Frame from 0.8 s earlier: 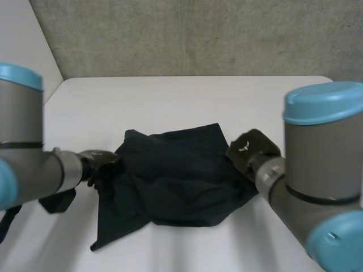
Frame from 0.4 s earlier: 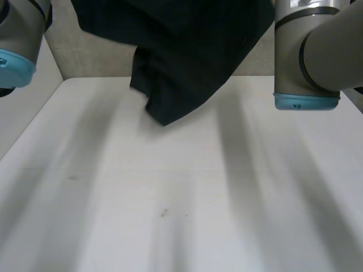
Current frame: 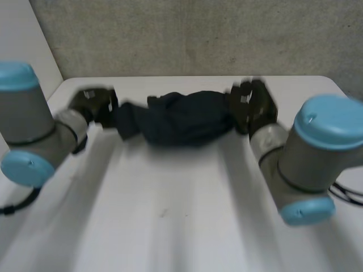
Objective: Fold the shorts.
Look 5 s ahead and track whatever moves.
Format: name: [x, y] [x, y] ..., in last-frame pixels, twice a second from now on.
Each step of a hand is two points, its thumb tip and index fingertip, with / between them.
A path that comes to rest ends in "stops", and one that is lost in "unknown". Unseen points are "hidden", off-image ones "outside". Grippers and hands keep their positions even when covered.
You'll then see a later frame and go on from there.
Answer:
dark shorts: [176, 118] [183, 138] [186, 144] [190, 140] [193, 138] [193, 138] [186, 152] [177, 171] stops
left robot hand: [109, 126]/[118, 113] [107, 179]/[120, 142] [116, 207]/[129, 167] [128, 189]/[140, 158] [135, 169]/[144, 146] [139, 162]/[147, 145] [124, 174]/[133, 156] [104, 191]/[116, 171] [102, 209]/[119, 166] [103, 212]/[115, 187] [104, 206]/[116, 184]
right robot hand: [240, 131]/[230, 110] [244, 163]/[236, 145] [246, 174]/[239, 155] [245, 173]/[238, 155] [244, 173]/[238, 156] [244, 173]/[238, 156] [245, 172]/[237, 155] [247, 171]/[236, 154] [244, 168]/[235, 152] [243, 171]/[234, 156] [244, 174]/[234, 156]

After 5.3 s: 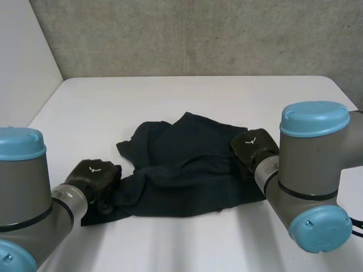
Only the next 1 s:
dark shorts: [179, 171] [169, 153] [192, 190]
left robot hand: [105, 211]/[119, 187] [69, 159]/[81, 139] [98, 211]/[110, 193]
right robot hand: [246, 177]/[234, 156] [282, 169]/[262, 144] [269, 215]/[253, 194]

